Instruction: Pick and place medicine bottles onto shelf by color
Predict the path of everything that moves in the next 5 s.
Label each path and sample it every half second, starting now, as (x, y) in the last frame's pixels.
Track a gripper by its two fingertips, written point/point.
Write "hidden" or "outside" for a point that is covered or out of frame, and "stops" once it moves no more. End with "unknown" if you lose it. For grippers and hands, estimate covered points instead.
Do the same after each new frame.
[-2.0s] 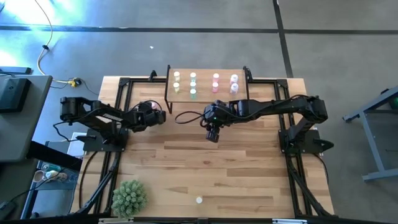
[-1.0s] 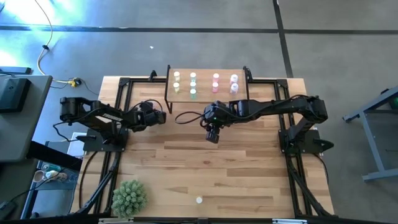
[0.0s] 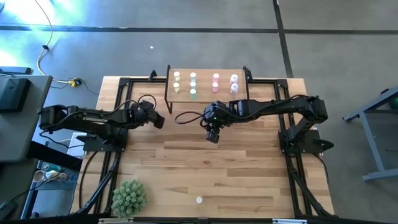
pink medicine bottle: hidden (153, 112) (158, 119) (163, 125) (170, 130) (179, 130) hidden hidden hidden hidden (192, 126)
robot's left gripper: (154, 111)/(156, 112) (152, 114)/(155, 115) (158, 124)/(159, 126) (166, 132)/(166, 135) (171, 130)/(172, 133) (181, 130)/(182, 134) (189, 132)/(190, 136) (191, 132)/(192, 135) (192, 131)/(193, 135) (192, 131)/(193, 135) (191, 128)/(193, 137)
robot's right gripper: (205, 128)/(207, 122) (205, 129)/(207, 123) (205, 130)/(206, 124) (200, 133)/(201, 127) (186, 129)/(187, 120) (184, 131)/(183, 122) (187, 138)/(187, 129) (189, 136)/(189, 127) (189, 134)/(189, 128) (189, 133)/(189, 129) (191, 129)/(191, 124)

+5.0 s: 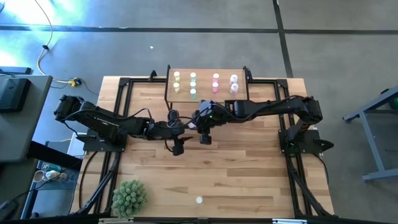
pink medicine bottle: (192, 126) (201, 102) (216, 87) (216, 91) (215, 94) stops
robot's left gripper: (191, 128)/(193, 137) (190, 123)/(191, 132) (183, 107)/(186, 116) (183, 101)/(186, 108) (186, 98)/(189, 106) (186, 99)/(189, 106) (186, 99)/(189, 106) (186, 99)/(189, 106) (185, 100)/(188, 107) (185, 101)/(188, 108) (185, 106)/(187, 113)
robot's right gripper: (191, 129)/(191, 124) (198, 105)/(199, 100) (212, 88)/(213, 83) (210, 96)/(212, 92) (212, 97)/(214, 93) (212, 95)/(215, 92) (213, 95)/(215, 91) (212, 95)/(216, 90) (217, 94)/(220, 88) (238, 92)/(242, 87) (250, 97)/(256, 93)

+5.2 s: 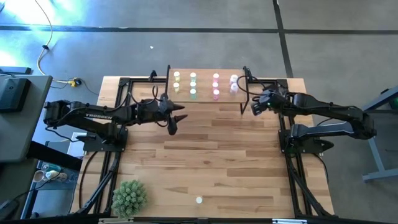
robot's right gripper: (257, 99)/(263, 96) (264, 109)/(270, 107) (256, 114)/(261, 110) (252, 118)/(257, 112) (252, 115)/(256, 108) (254, 115)/(256, 108) (254, 113)/(257, 105) (254, 116)/(257, 108) (254, 119)/(257, 112) (260, 121)/(264, 113) (266, 104)/(273, 99)

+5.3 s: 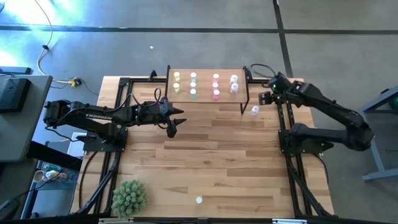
robot's right gripper: (265, 98)/(273, 97) (260, 101)/(267, 103) (253, 106)/(260, 107) (258, 107)/(265, 108) (255, 104)/(263, 105) (252, 106)/(259, 107) (250, 107)/(257, 107) (257, 108)/(264, 107) (261, 103)/(268, 102) (255, 109)/(261, 109) (253, 108)/(260, 107)

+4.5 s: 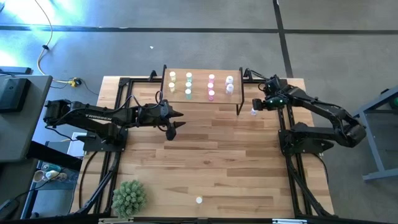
lavender medicine bottle: (255, 111) (254, 111) (254, 111) (254, 111) (254, 111) hidden hidden hidden hidden (229, 94) (229, 92)
robot's right gripper: (255, 109)/(261, 109) (253, 108)/(260, 107) (253, 108)/(260, 108) (252, 108)/(260, 108) (253, 109)/(260, 109) (255, 110)/(259, 109) (259, 105)/(264, 105) (257, 92)/(262, 91) (242, 94)/(247, 92) (230, 100)/(234, 97) (229, 98)/(233, 95)

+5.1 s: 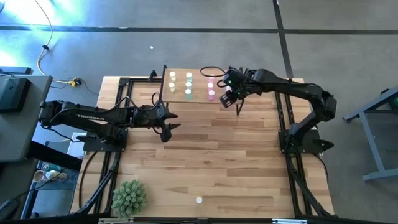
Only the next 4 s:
robot's left gripper: (178, 117)/(180, 124) (178, 117)/(180, 125) (178, 117)/(180, 125) (178, 117)/(180, 125) (177, 110)/(179, 117) (165, 98)/(169, 104) (157, 100)/(162, 106) (166, 107)/(169, 114) (174, 124)/(175, 132)
robot's right gripper: (229, 97)/(233, 95) (228, 97)/(233, 94) (228, 98)/(233, 94) (228, 96)/(234, 92) (230, 85)/(235, 80) (244, 84)/(250, 80) (241, 109)/(246, 106) (234, 116)/(236, 111) (227, 145)/(227, 138)

